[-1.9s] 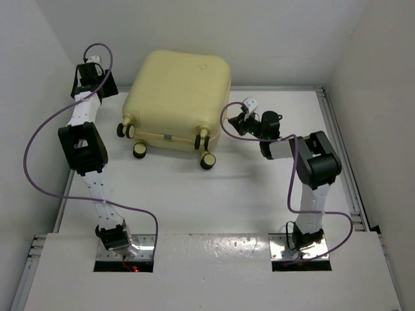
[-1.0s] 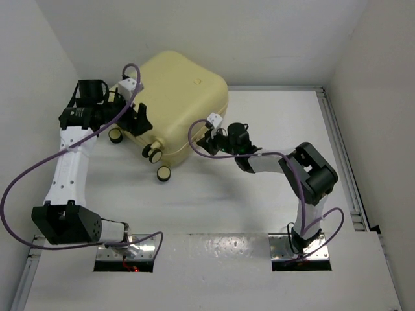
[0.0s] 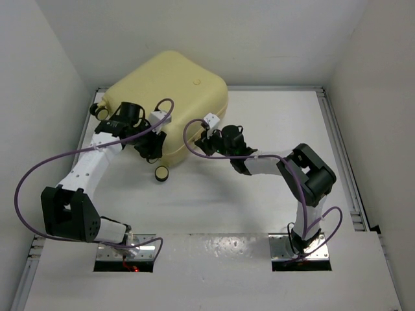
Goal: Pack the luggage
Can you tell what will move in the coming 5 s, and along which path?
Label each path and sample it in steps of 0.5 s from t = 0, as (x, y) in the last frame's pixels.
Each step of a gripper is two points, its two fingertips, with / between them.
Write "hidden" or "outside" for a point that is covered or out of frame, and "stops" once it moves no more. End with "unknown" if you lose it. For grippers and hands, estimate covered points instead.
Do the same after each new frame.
yellow hard-shell suitcase: (165, 108) (160, 107) (155, 103) (170, 101) (190, 106) (196, 109) (198, 108) (200, 106) (200, 100) (190, 98) (153, 109)
robot's left gripper: (154, 149)/(161, 155) (136, 145)/(143, 153) (121, 137)/(127, 146) (104, 127)/(121, 137) (95, 110)/(115, 118) (137, 104)/(150, 117) (185, 97)/(193, 104) (186, 93)/(193, 97) (184, 86)/(190, 89) (152, 87)/(172, 93) (135, 110)/(154, 120)
robot's right gripper: (196, 141)/(196, 141) (217, 125)/(218, 124) (223, 103)/(224, 102) (230, 109)/(231, 109) (244, 145)/(244, 145) (241, 153)/(241, 153) (241, 152)/(241, 152) (255, 133)/(256, 133) (257, 106)/(257, 106) (249, 100)/(249, 100) (193, 136)/(193, 135)

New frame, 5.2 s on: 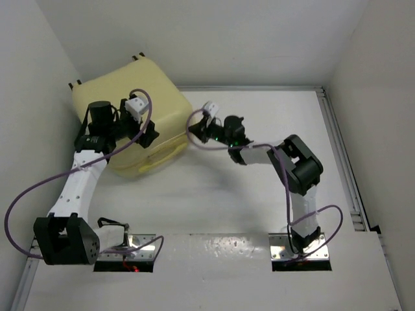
robot's left gripper: (143, 118)/(159, 133) (146, 136)/(162, 151) (108, 127)/(134, 131) (96, 134)/(124, 134) (99, 141)/(126, 141) (100, 139)/(126, 139) (102, 130)/(128, 129) (103, 129)/(128, 127) (99, 132)/(125, 130) (96, 137)/(122, 135) (99, 132)/(123, 129)
robot's right gripper: (188, 128)/(189, 128) (206, 125)/(208, 124) (170, 157)/(175, 151) (148, 174)/(153, 167) (146, 167)/(151, 161) (147, 159)/(153, 151) (143, 160)/(149, 153) (139, 164)/(145, 157) (137, 157)/(143, 152) (140, 157)/(141, 157) (163, 146)/(164, 145)

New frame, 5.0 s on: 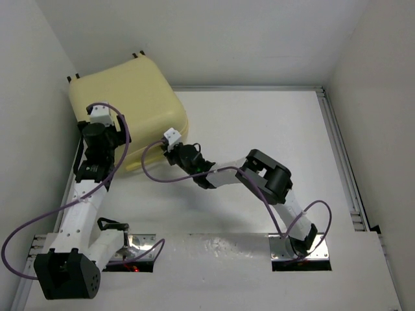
yellow hard-shell suitcase: (127, 113) (129, 112) (129, 111) (129, 110) (128, 111) (120, 114) (118, 113) (116, 113) stops
robot's left gripper: (99, 132)/(123, 129) (137, 149)/(151, 165) (153, 160)/(162, 174) (157, 156)/(165, 167) (156, 160)/(156, 161) (139, 167)/(140, 169) (135, 167)/(135, 168) (136, 167)/(136, 168) stops
robot's right gripper: (163, 146)/(164, 145) (177, 138)/(177, 138) (177, 138)/(178, 137) (179, 136)/(179, 136) (181, 135)/(182, 135) (205, 121)/(206, 121) (214, 117)/(219, 113) (189, 142)/(194, 134) (178, 135)/(183, 125) (174, 140)/(177, 132) (175, 134)/(175, 132)

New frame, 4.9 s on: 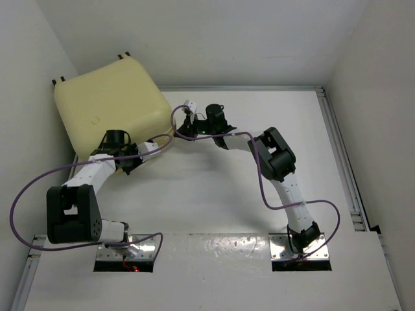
robot's left gripper: (136, 164)/(137, 165) (136, 164)/(137, 165) (136, 163)/(137, 164) (135, 160)/(136, 161) (136, 160)/(136, 162) (135, 161)/(135, 162) (135, 160)/(135, 161) (133, 161)/(134, 163) (130, 165)/(130, 166) (129, 166)/(129, 168) (132, 148)/(138, 165)
robot's right gripper: (174, 134)/(175, 133) (178, 130)/(179, 129) (195, 97)/(195, 97) (194, 121)/(196, 113) (186, 133)/(189, 120) (179, 131)/(185, 119) (175, 125)/(182, 115) (174, 123)/(175, 122) (174, 124)/(175, 123) (168, 115)/(168, 115) (180, 114)/(184, 109)

